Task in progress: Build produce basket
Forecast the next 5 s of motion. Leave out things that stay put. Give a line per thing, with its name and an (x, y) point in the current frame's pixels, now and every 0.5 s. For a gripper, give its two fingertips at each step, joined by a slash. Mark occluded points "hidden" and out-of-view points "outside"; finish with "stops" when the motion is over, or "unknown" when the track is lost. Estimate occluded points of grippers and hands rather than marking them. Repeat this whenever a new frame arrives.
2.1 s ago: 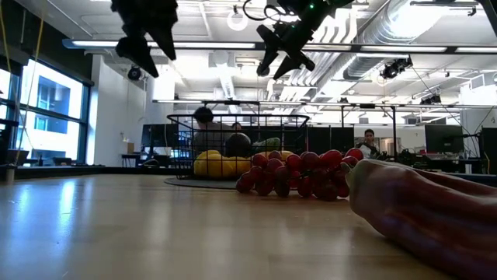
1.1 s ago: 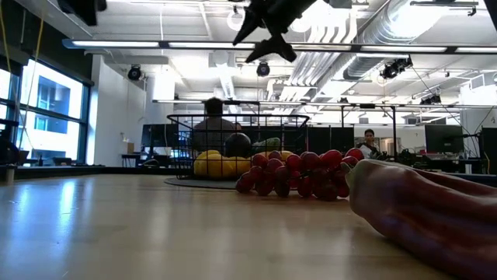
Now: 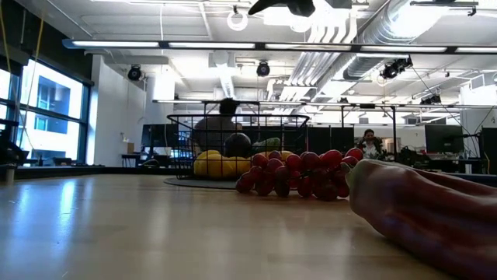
golden oblong potato: hidden hidden hidden hidden hidden hidden hidden (48, 93) (143, 65) (181, 46) (218, 27)
robot's left gripper: outside outside outside outside outside outside outside outside (125, 85)/(109, 80) (172, 59)/(174, 56) (206, 42)/(210, 40)
robot's right gripper: outside/(249, 12) outside/(250, 14) outside/(256, 15) outside/(258, 15) outside/(258, 15) outside/(258, 14) outside/(258, 8) outside/(263, 11) outside/(263, 18) outside/(262, 13) outside/(253, 21)

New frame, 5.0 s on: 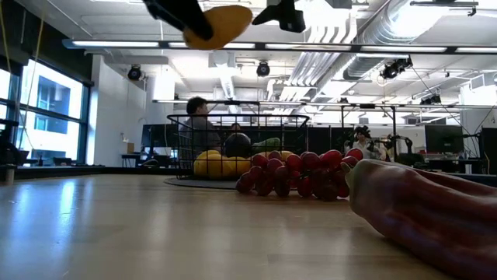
golden oblong potato: (218, 27) (236, 25) (247, 23) (249, 27) (254, 41) (267, 60) (278, 74) (283, 89) (284, 107) (284, 124) (283, 146)
robot's left gripper: (206, 42)/(210, 40) (232, 34)/(236, 33) (236, 36)/(240, 38) (238, 38)/(241, 38) (236, 51)/(239, 51) (229, 54)/(233, 58) (226, 59)/(232, 63) (224, 72)/(233, 71) (222, 75)/(233, 73) stops
robot's right gripper: outside/(253, 21) outside/(254, 25) (250, 8)/(260, 29) (251, 12)/(260, 29) (255, 30)/(266, 43) (266, 51)/(277, 60) (278, 66)/(286, 74) (285, 80)/(288, 86) (289, 98)/(287, 104) (291, 109)/(288, 113) (288, 109)/(289, 112)

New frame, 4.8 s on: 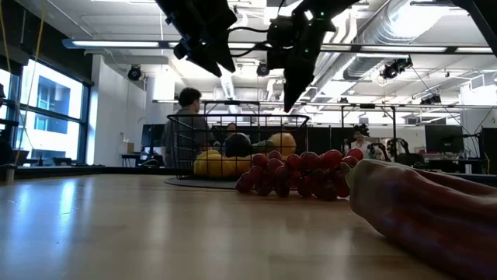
dark purple eggplant: hidden hidden hidden hidden hidden hidden hidden hidden hidden (345, 128) (312, 77)
robot's left gripper: (221, 75)/(233, 73) (217, 72)/(228, 69) (207, 55)/(217, 50) stops
robot's right gripper: (287, 110)/(286, 112) (293, 96)/(297, 101) (302, 68)/(310, 76) (330, 82)/(342, 89) (345, 117)/(362, 122) (355, 150)/(375, 156) (361, 161)/(382, 166) (367, 178)/(387, 181) (375, 179)/(379, 179) (349, 133)/(353, 134) (314, 79)/(316, 81)

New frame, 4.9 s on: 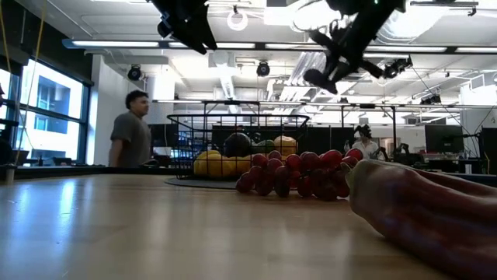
dark purple eggplant: (320, 80) (278, 62) (263, 95) (261, 110) (262, 129) (262, 136) stops
robot's left gripper: (206, 53)/(215, 50) (206, 53)/(215, 50) (206, 53)/(215, 50) (206, 53)/(215, 50) (206, 53)/(215, 50) (210, 52)/(218, 46) (202, 51)/(207, 41) (171, 53)/(172, 39) (100, 31)/outside outside outside
robot's right gripper: (322, 87)/(325, 89) (278, 68)/(280, 71) (263, 100)/(266, 102) (260, 115)/(267, 121) (257, 112)/(270, 124) (258, 81)/(270, 96) (257, 43)/(268, 63) (269, 50)/(284, 71) (276, 36)/(289, 62) (281, 38)/(293, 64) (282, 38)/(293, 64)

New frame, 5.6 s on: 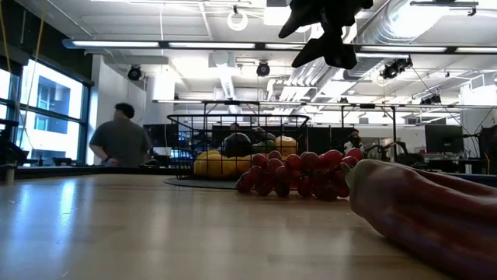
green lime: hidden hidden hidden hidden hidden (120, 83) (177, 70) (207, 69) (206, 99) (204, 117) (204, 131)
robot's left gripper: outside outside outside outside outside (98, 102)/(97, 97) (179, 78)/(187, 75) (211, 74)/(217, 71) (206, 103)/(210, 103) (204, 119)/(207, 122) (202, 125)/(206, 129)
robot's right gripper: (281, 39)/(293, 64) (282, 39)/(293, 64) (283, 40)/(294, 65) (283, 40)/(294, 65) (280, 37)/(290, 63) (283, 25)/(291, 50) (281, 32)/(292, 55) (292, 49)/(308, 69) (308, 60)/(327, 77) (318, 57)/(339, 75) (323, 56)/(345, 74)

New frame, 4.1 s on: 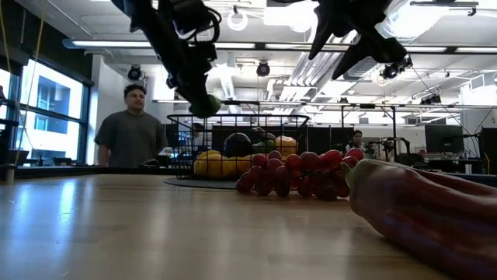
green lime: (205, 106) (204, 120) (203, 134) (200, 148) stops
small red chili pepper: hidden hidden hidden hidden hidden hidden hidden hidden (370, 111) (320, 66) (289, 55)
robot's left gripper: (204, 109)/(209, 110) (204, 121)/(207, 124) (202, 123)/(206, 127) (199, 115)/(204, 117) (200, 106)/(201, 101) (198, 95)/(199, 88) (186, 75)/(187, 66) (173, 74)/(173, 66) stops
robot's right gripper: (311, 61)/(331, 78) (321, 57)/(343, 75) (322, 56)/(344, 74) (325, 61)/(350, 78) (352, 92)/(382, 107) (392, 151)/(427, 156) (397, 198)/(423, 198) (410, 191)/(422, 191) (362, 119)/(372, 122) (315, 69)/(320, 73) (275, 57)/(279, 62)

